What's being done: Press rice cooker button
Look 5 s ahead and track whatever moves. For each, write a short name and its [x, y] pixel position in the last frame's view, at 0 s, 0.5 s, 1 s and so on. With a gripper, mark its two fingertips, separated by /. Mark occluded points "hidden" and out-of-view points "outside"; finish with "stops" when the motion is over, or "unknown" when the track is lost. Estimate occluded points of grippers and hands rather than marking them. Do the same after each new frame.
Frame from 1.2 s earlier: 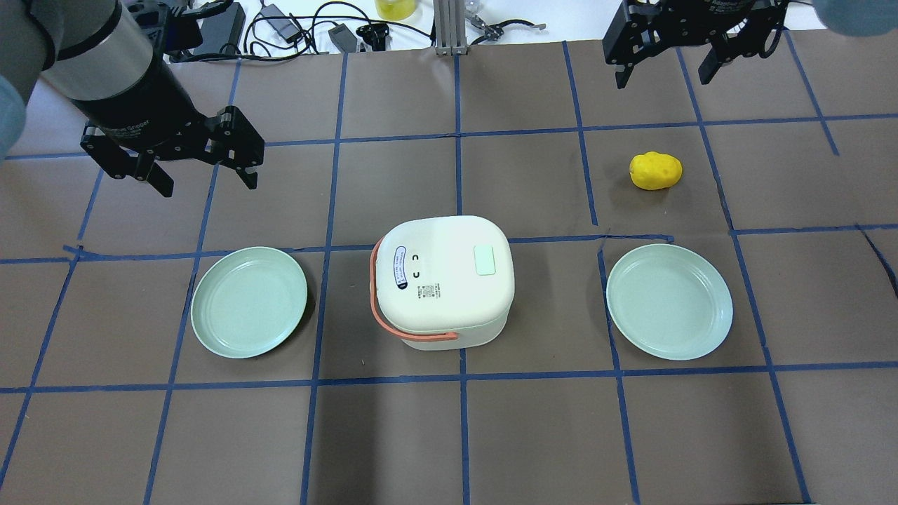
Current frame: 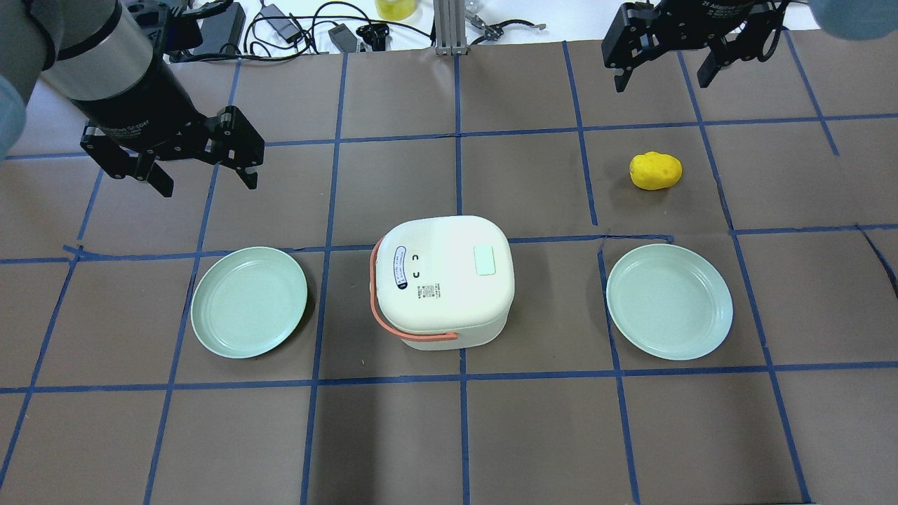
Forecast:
robot's right gripper: [622, 84]/[700, 80] [623, 84]/[700, 81] [614, 88]/[691, 87] [557, 131]/[624, 135] [525, 179]/[563, 181] [519, 216]/[523, 216] [509, 243]/[509, 243] [492, 246]/[492, 246] stops

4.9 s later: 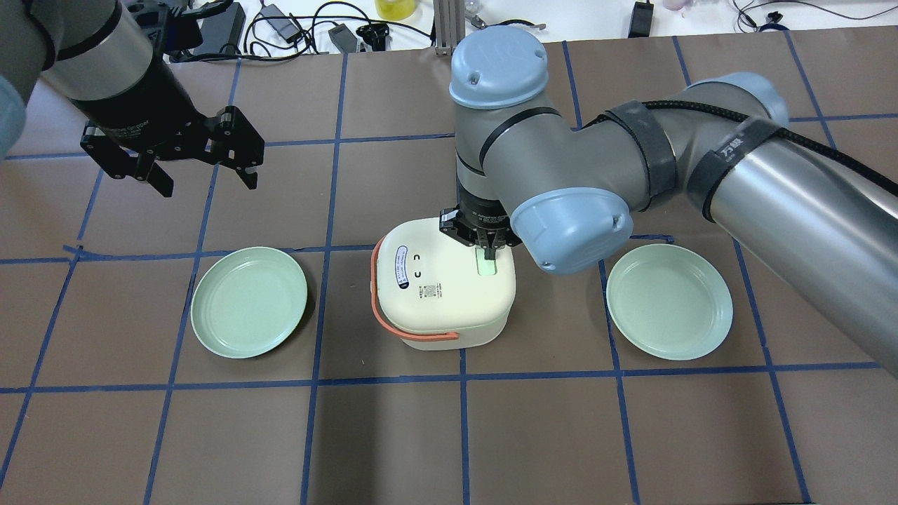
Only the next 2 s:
white rice cooker lid: [445, 272] [443, 268] [401, 254] [370, 247] [370, 247]
robot's right gripper: [492, 253]/[493, 253] [481, 225]/[502, 226] [499, 166]/[568, 166] [580, 110]/[658, 106] [599, 97]/[677, 93]

